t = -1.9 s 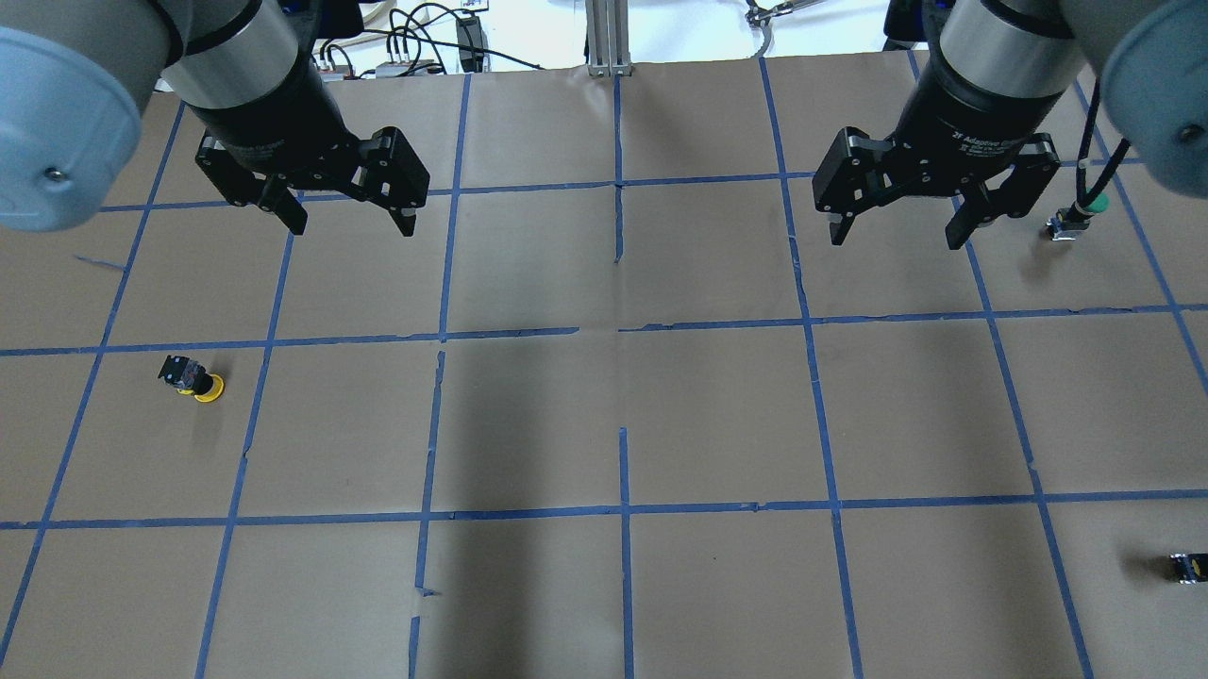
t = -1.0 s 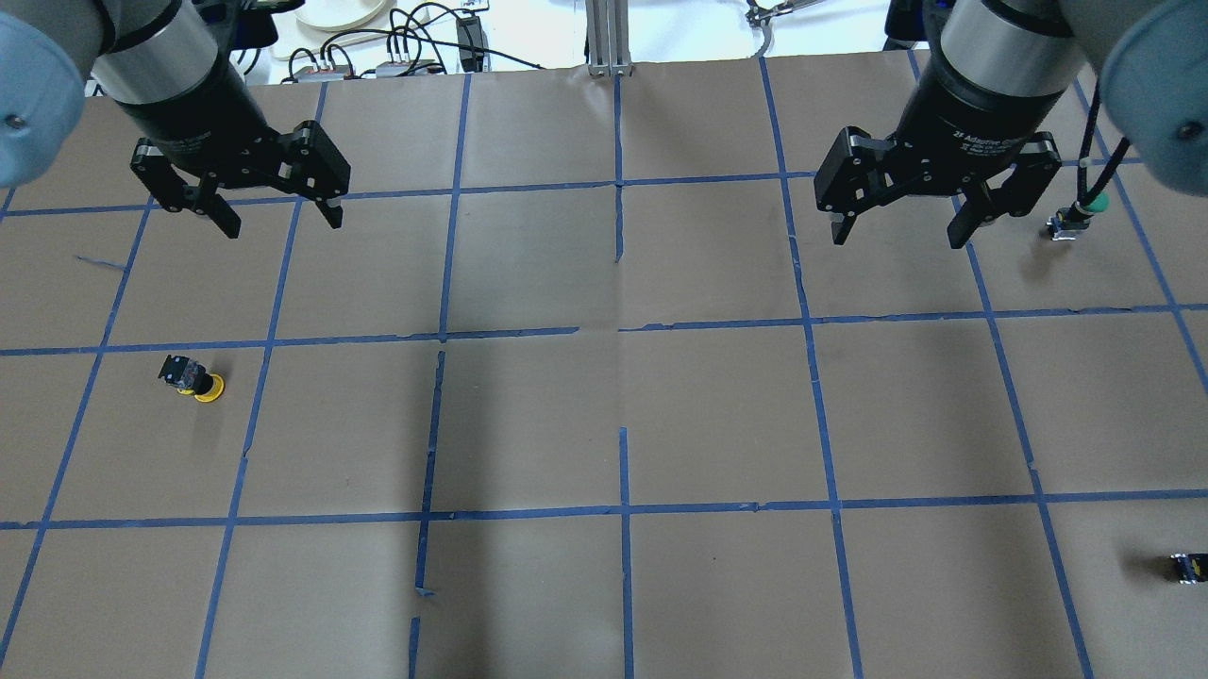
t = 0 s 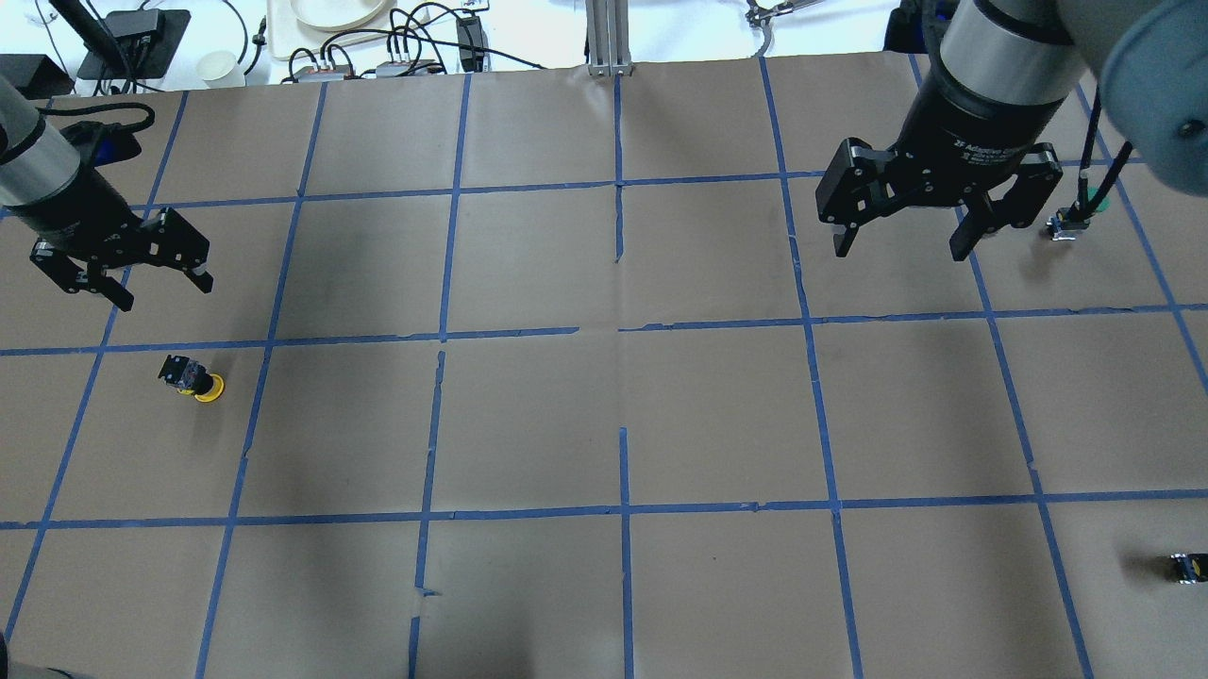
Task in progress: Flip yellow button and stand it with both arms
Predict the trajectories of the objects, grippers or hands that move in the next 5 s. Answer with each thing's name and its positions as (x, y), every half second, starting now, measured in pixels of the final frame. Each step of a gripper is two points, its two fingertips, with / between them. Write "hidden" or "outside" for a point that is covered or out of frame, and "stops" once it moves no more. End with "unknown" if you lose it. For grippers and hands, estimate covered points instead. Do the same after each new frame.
yellow push button: (191, 379) (191, 379) (191, 379) (191, 379) (212, 372) (233, 364) (293, 351) (375, 325) (469, 308) (541, 277) (613, 247)
robot's left gripper: (134, 304)/(207, 288) (144, 311)/(202, 323) (156, 337)/(211, 354) (154, 358)/(207, 375) (176, 368)/(204, 377) (187, 355)/(207, 361) (264, 344)/(279, 345) (353, 324)/(363, 319) (457, 313)/(461, 303) (529, 287)/(528, 271) (601, 258)/(599, 238)
robot's right gripper: (844, 247)/(951, 251) (839, 224)/(944, 231) (837, 175)/(940, 186) (832, 193)/(932, 204) (849, 224)/(959, 236) (843, 249)/(956, 272) (843, 228)/(954, 260) (815, 203)/(914, 261) (783, 174)/(863, 255) (778, 151)/(843, 239) (758, 146)/(809, 236)

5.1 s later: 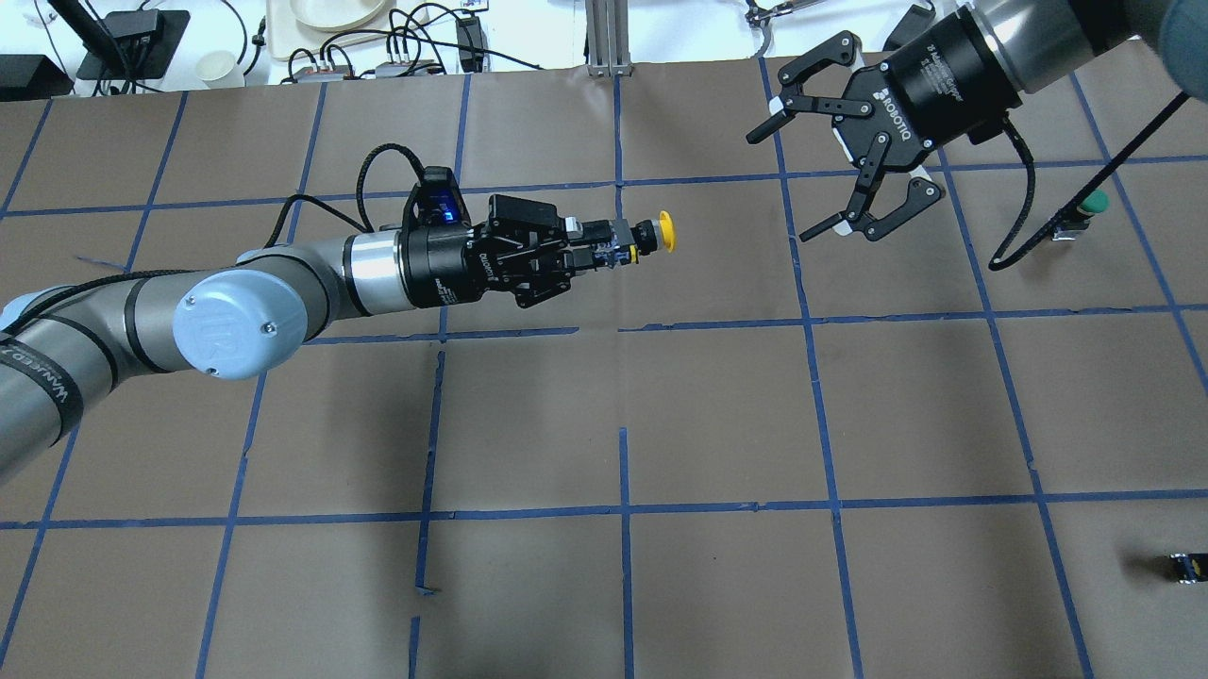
yellow push button: (630, 240) (677, 214) (696, 209) (710, 205) (710, 202) (710, 200) (713, 198) (767, 207) (908, 239) (1038, 255) (1097, 286)
robot's left gripper: (616, 252)/(614, 230) (664, 228)/(660, 206) (682, 225)/(678, 205) (694, 220)/(689, 200) (694, 217)/(689, 197) (693, 217)/(688, 196) (692, 223)/(684, 189) (670, 245)/(679, 185) (599, 218)/(646, 173) (483, 203)/(558, 172) (359, 212)/(450, 199)
robot's right gripper: (752, 143)/(800, 233) (737, 139)/(780, 230) (726, 141)/(768, 232) (718, 152)/(758, 236) (721, 168)/(749, 228) (724, 179)/(742, 220) (724, 180)/(742, 220) (755, 176)/(776, 216) (889, 217)/(925, 242) (1038, 225)/(1077, 232) (1107, 253)/(1145, 250)

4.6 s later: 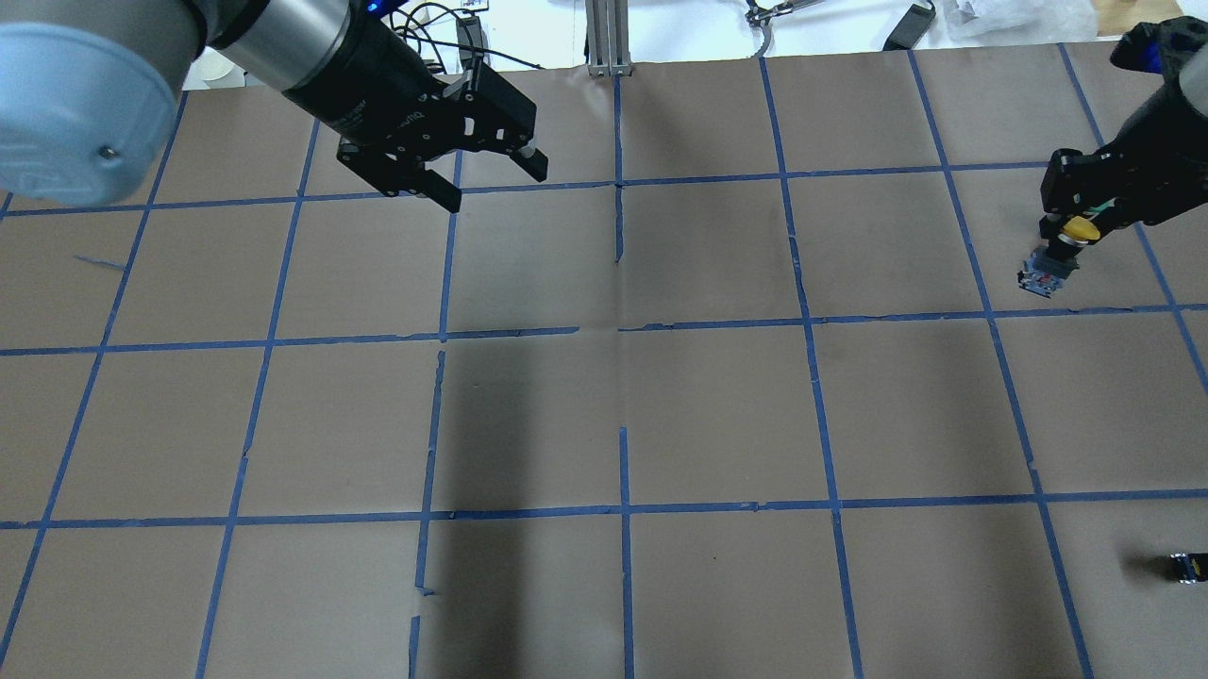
yellow push button: (1055, 257) (1104, 291) (1141, 323) (1141, 343) (1127, 355) (1121, 362) stops
robot's left gripper: (462, 204)/(541, 175) (352, 214)/(443, 203) (328, 216)/(422, 209) (323, 214)/(418, 208) (322, 213)/(417, 207) (321, 212)/(416, 207) (320, 212)/(416, 206) (319, 210)/(414, 204) (318, 209)/(413, 203) (312, 210)/(408, 205) (286, 210)/(385, 210)
robot's right gripper: (1050, 228)/(1089, 234) (1113, 258)/(1151, 254) (1135, 299)/(1171, 292) (1138, 323)/(1174, 317) (1121, 332)/(1154, 326) (1118, 337)/(1151, 331) (1115, 341)/(1155, 333) (1117, 337)/(1191, 324) (1147, 303)/outside (1064, 258)/(1155, 266) (907, 259)/(1009, 260)

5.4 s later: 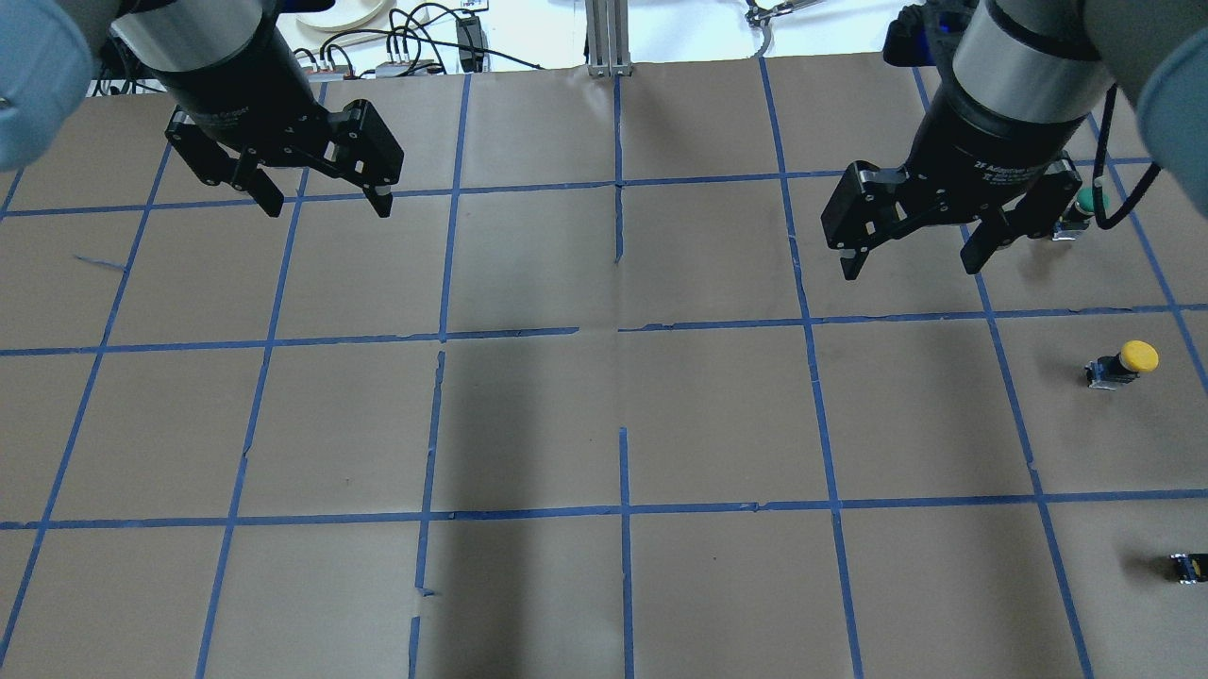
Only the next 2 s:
robot's right gripper: (852, 269)/(963, 265) (859, 273)/(972, 271) (873, 265)/(987, 265) stops

